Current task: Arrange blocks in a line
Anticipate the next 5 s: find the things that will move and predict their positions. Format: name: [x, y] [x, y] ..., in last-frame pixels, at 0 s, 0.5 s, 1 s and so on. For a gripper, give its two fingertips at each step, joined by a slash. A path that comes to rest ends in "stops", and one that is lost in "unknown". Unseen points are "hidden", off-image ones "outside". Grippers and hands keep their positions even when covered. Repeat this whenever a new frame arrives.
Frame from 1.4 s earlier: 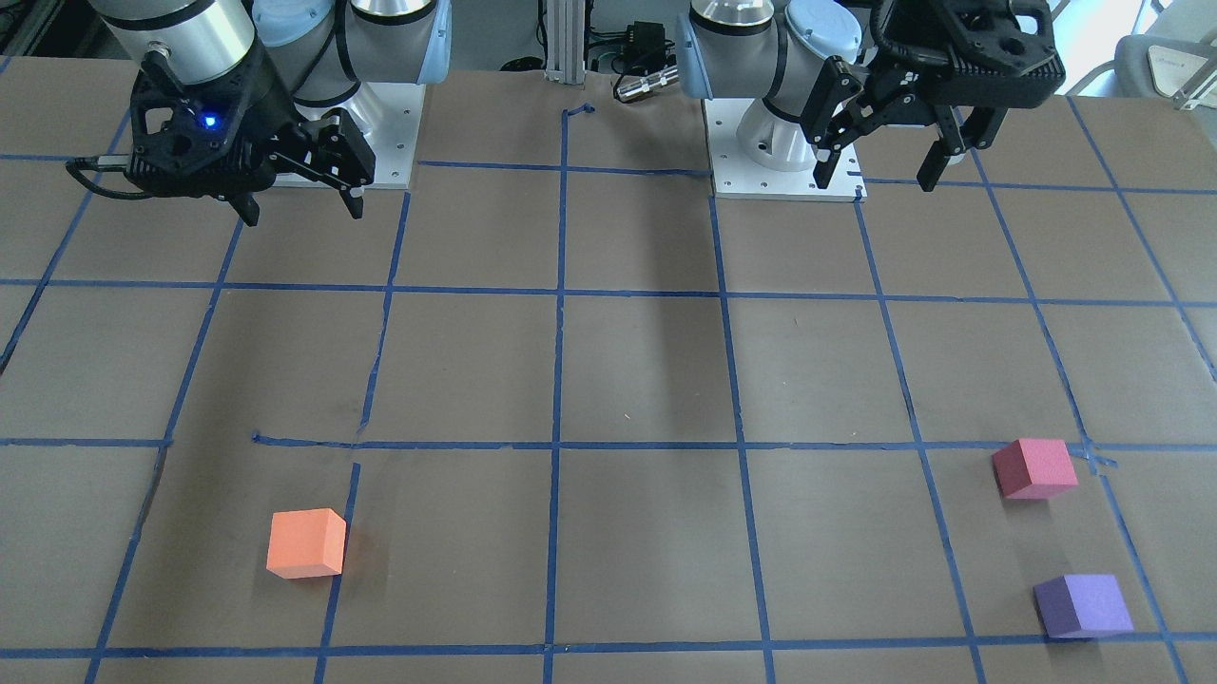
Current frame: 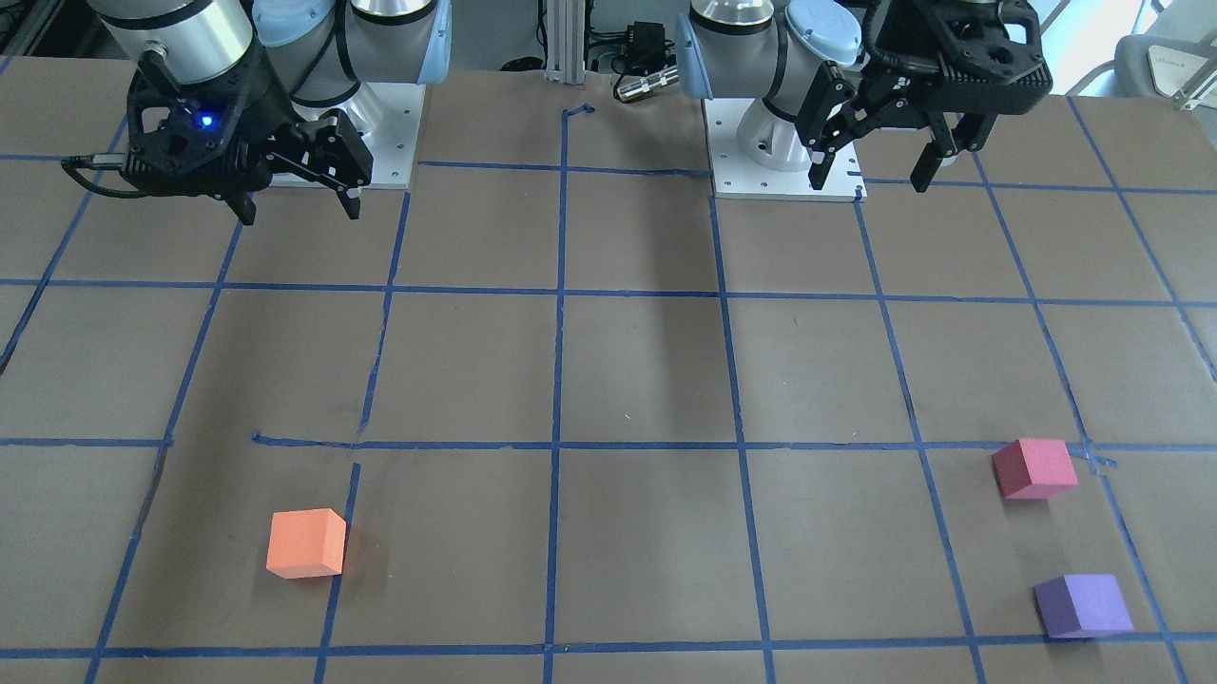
orange block: [306, 543] [306, 543] [306, 543] [306, 543] [306, 543] [306, 543] [306, 543] [306, 543] [306, 543] [306, 543] [342, 542]
robot's left gripper: [910, 188]/[817, 186] [907, 184]/[814, 181] [891, 176]/[802, 173] [883, 171]/[796, 169] [878, 168]/[792, 166] [873, 165]/[789, 163] [865, 159]/[782, 157] [855, 153]/[775, 151] [849, 150]/[770, 149] [842, 148]/[765, 147] [835, 147]/[759, 145]
robot's right gripper: [350, 211]/[253, 216] [348, 210]/[251, 214] [348, 210]/[252, 215] [346, 238]/[250, 243] [340, 350]/[246, 362] [313, 448]/[221, 465] [320, 511]/[232, 529] [324, 542]/[238, 559] [332, 551]/[250, 568] [338, 550]/[262, 564] [325, 550]/[275, 558]

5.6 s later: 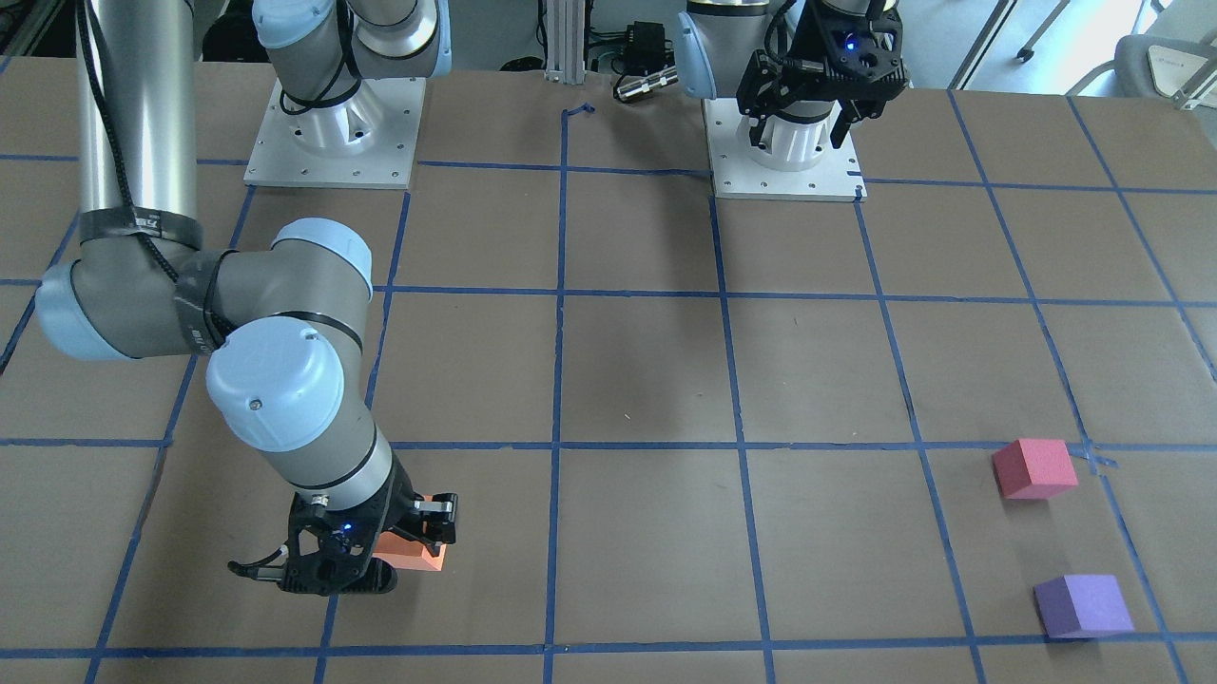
orange block: [409, 540] [498, 542] [581, 544] [590, 549] [600, 553] stops
robot's left gripper: [828, 146]/[755, 144] [856, 150]/[777, 148] [895, 170]/[807, 167] [925, 203]/[830, 200] [932, 268]/[835, 263] [890, 380]/[802, 373] [798, 484]/[721, 490] [718, 541]/[640, 531] [673, 534]/[612, 567] [646, 537]/[600, 590] [638, 545]/[595, 597]
robot's right gripper: [434, 546]/[383, 546] [541, 547]/[491, 549] [612, 550]/[564, 552] [631, 547]/[564, 550] [645, 530]/[566, 532] [537, 496]/[445, 499] [437, 408]/[342, 408] [391, 364]/[293, 364] [353, 336]/[249, 332] [345, 306]/[240, 301] [347, 289]/[243, 285]

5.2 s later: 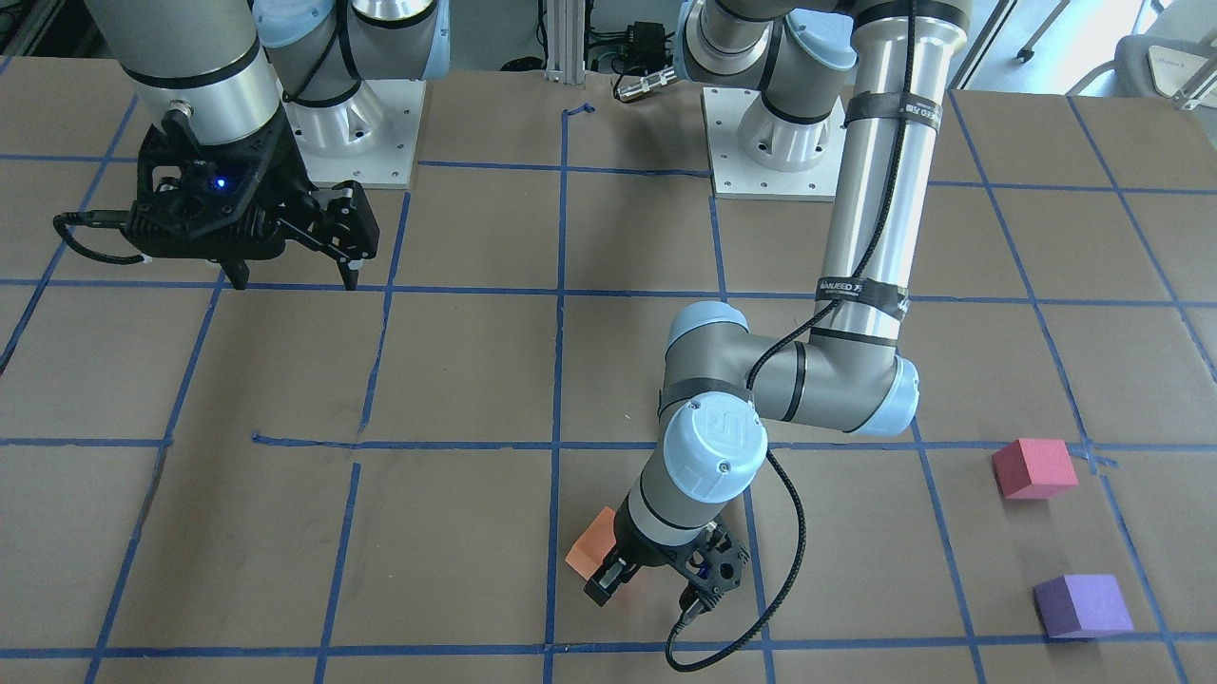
orange block: [603, 547] [611, 544] [746, 526] [895, 507] [1001, 503] [1052, 520] [1073, 527] stops
robot's left gripper: [632, 550]/[595, 594] [659, 569]/[628, 593] [788, 564]/[752, 576] [919, 532]/[877, 535] [1045, 529]/[1003, 525] [1096, 557]/[1054, 550] [1086, 560]/[1048, 555] [1070, 550]/[1034, 546] [1091, 561]/[1055, 560] [1071, 555]/[1036, 555] [1076, 552]/[1040, 552]
robot's right gripper: [349, 283]/[247, 282] [350, 273]/[247, 273] [346, 265]/[245, 265] [357, 256]/[258, 258] stops

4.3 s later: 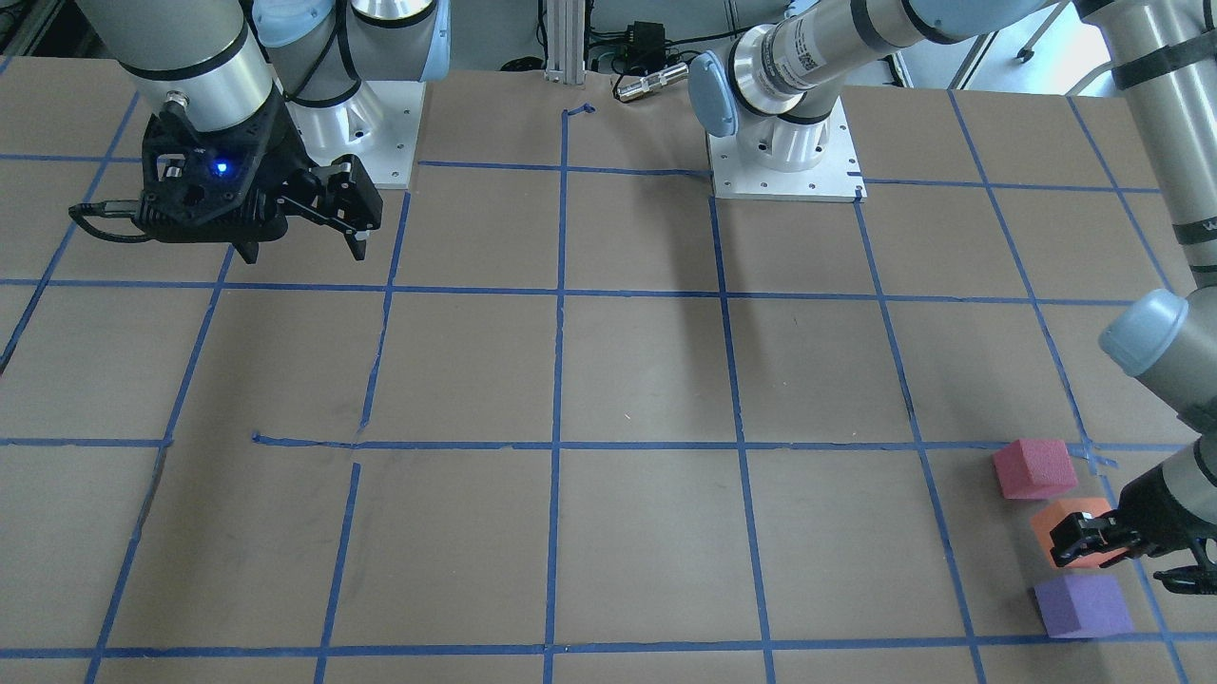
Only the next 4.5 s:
robot's left gripper: [1084, 560]/[1048, 560] [1065, 554]/[1030, 554] [1080, 551]/[1043, 551] [1072, 555]/[1036, 554] [1064, 558]/[1028, 557] [1066, 555]/[1025, 553] [1080, 549]/[1022, 544] [1098, 466]/[1029, 457] [1026, 336]/[941, 326] [896, 223]/[800, 212]

